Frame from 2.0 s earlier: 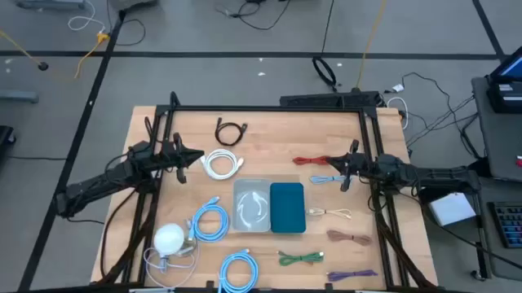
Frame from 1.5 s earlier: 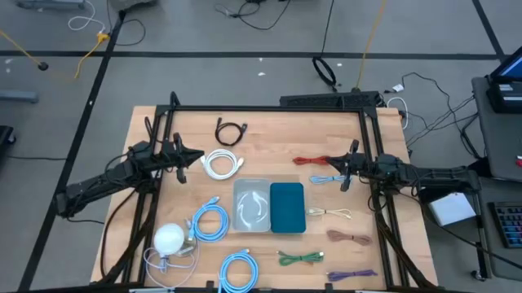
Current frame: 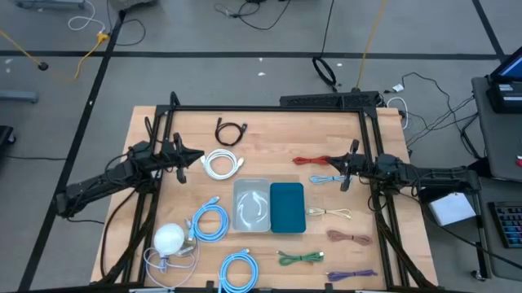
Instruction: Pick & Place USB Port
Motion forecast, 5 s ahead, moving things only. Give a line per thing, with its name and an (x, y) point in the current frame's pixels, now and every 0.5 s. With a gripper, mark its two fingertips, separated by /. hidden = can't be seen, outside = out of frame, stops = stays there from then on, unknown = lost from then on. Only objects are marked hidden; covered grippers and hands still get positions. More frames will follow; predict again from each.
red bundled cable: (312, 160) (312, 160) (312, 160) (312, 160) (312, 160) (312, 160) (312, 160) (312, 160) (306, 151) (297, 163) (288, 191)
robot's left gripper: (204, 152)/(204, 154) (204, 151)/(204, 152) (184, 136)/(184, 137) (183, 133)/(183, 135) (186, 140)/(186, 141) (194, 143)/(194, 145) stops
robot's right gripper: (324, 162)/(324, 162) (324, 162)/(324, 162) (338, 147)/(338, 147) (337, 148)/(337, 148) (316, 143)/(320, 133) (327, 165)/(328, 154) (315, 169)/(315, 159) (312, 163)/(312, 158) (314, 142)/(314, 142) (295, 185)/(295, 185) (287, 206)/(287, 205)

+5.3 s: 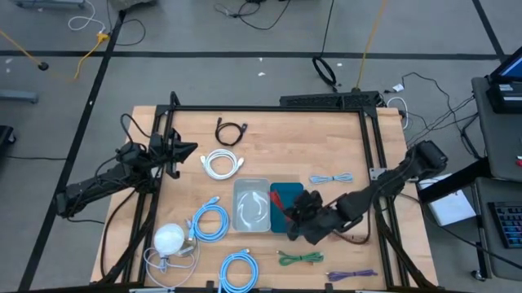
red bundled cable: (282, 208) (287, 206) (283, 197) (292, 193) (304, 191) (306, 196) (296, 207) (292, 208) (289, 207) (286, 208) (284, 208)
robot's right gripper: (283, 211)/(283, 210) (290, 205)/(290, 204) (288, 202)/(288, 202) (285, 184)/(285, 183) (313, 188)/(313, 188) (306, 192)/(306, 192) (305, 212)/(305, 212) (293, 206)/(293, 206) (291, 204)/(291, 204) (292, 208)/(292, 207) (287, 207)/(279, 202)

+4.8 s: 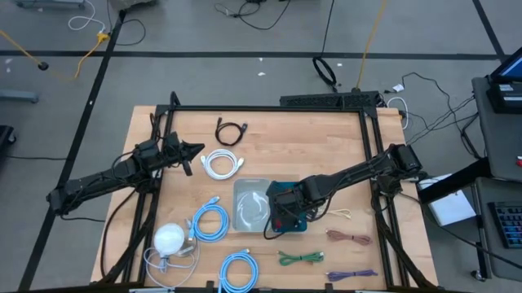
black coiled USB cable: (230, 133) (230, 133) (230, 133) (230, 133) (230, 133) (230, 133) (230, 133) (230, 133) (230, 132) (232, 127) (244, 150)
robot's left gripper: (204, 145)/(205, 146) (204, 143)/(204, 144) (211, 133)/(212, 138) (218, 112)/(223, 117) (221, 109)/(226, 115) (228, 127)/(230, 134) (232, 133)/(234, 140) (235, 136)/(236, 143) (232, 133)/(233, 139) (232, 132)/(232, 132) (245, 150)/(245, 150)
robot's right gripper: (285, 206)/(281, 203) (275, 190)/(269, 183) (280, 189)/(281, 177) (290, 182)/(294, 172) (293, 185)/(296, 175) stops

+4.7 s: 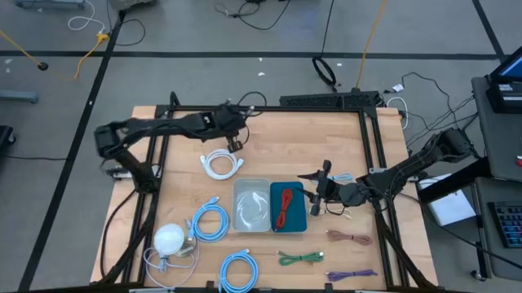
black coiled USB cable: (236, 119) (250, 170) (259, 203) (256, 200) (254, 200) (252, 203) (251, 205) stops
robot's left gripper: (238, 126)/(238, 126) (246, 186)/(246, 186) (255, 219)/(255, 219) (252, 210)/(252, 211) (250, 218)/(250, 219) (249, 218)/(248, 218) (247, 211)/(247, 216) (246, 195)/(246, 200) (216, 171)/(217, 175) (214, 185)/(214, 190) (208, 190)/(209, 194)
robot's right gripper: (294, 186)/(297, 176) (294, 186)/(297, 176) (293, 185)/(296, 176) (292, 187)/(295, 177) (292, 186)/(295, 177) (292, 186)/(295, 177) (292, 186)/(295, 177) (292, 187)/(295, 177) (293, 189)/(296, 179) (297, 209)/(296, 199) (322, 187)/(324, 178)

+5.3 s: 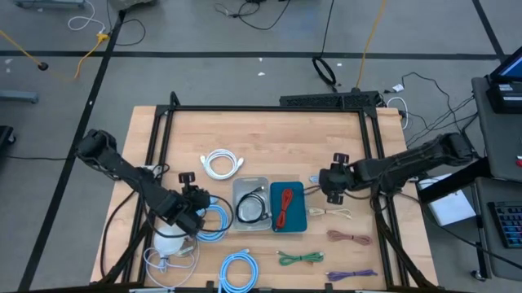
light blue bundled cable: (331, 178) (331, 178) (330, 178) (315, 174) (293, 188) (287, 207) (286, 209) stops
robot's left gripper: (202, 190)/(202, 195) (204, 198)/(204, 202) (204, 199)/(204, 204) (207, 201)/(208, 206) (207, 205)/(208, 210) (204, 210)/(204, 214) (204, 208)/(205, 213) (204, 208)/(205, 213) (205, 208)/(205, 212) (208, 201)/(209, 205) (207, 202)/(208, 206)
robot's right gripper: (327, 182)/(329, 173) (325, 180)/(327, 172) (333, 185)/(333, 181) (322, 154)/(322, 154) (288, 187)/(288, 187) (284, 201)/(284, 201) (286, 204)/(286, 203) (283, 204)/(285, 198) (308, 207)/(307, 199) (328, 216)/(327, 209) (327, 217)/(327, 211)

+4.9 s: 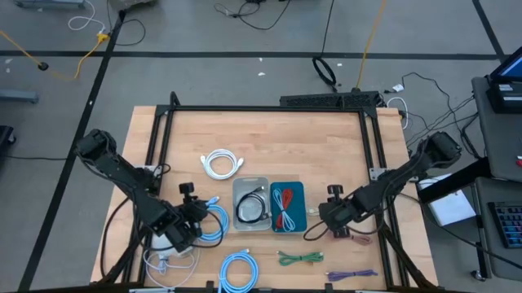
cream bundled cable: (329, 213) (329, 213) (330, 186) (319, 145) (309, 104) (305, 121) (308, 172) (307, 197) (300, 205) (293, 209) (288, 213)
robot's left gripper: (208, 201)/(208, 206) (207, 202)/(208, 206) (208, 202)/(208, 206) (208, 203)/(209, 208) (211, 207)/(212, 211) (211, 208)/(212, 212) (212, 206)/(213, 211) (214, 207)/(216, 211) (214, 207)/(216, 211) (213, 209)/(214, 214) (212, 212)/(213, 216)
robot's right gripper: (327, 217)/(327, 211) (330, 209)/(330, 204) (334, 171)/(334, 170) (323, 134)/(323, 134) (312, 73)/(312, 73) (298, 129)/(298, 129) (308, 178)/(308, 178) (312, 202)/(312, 202) (295, 196)/(295, 196) (293, 202)/(293, 202) (292, 212)/(292, 212)

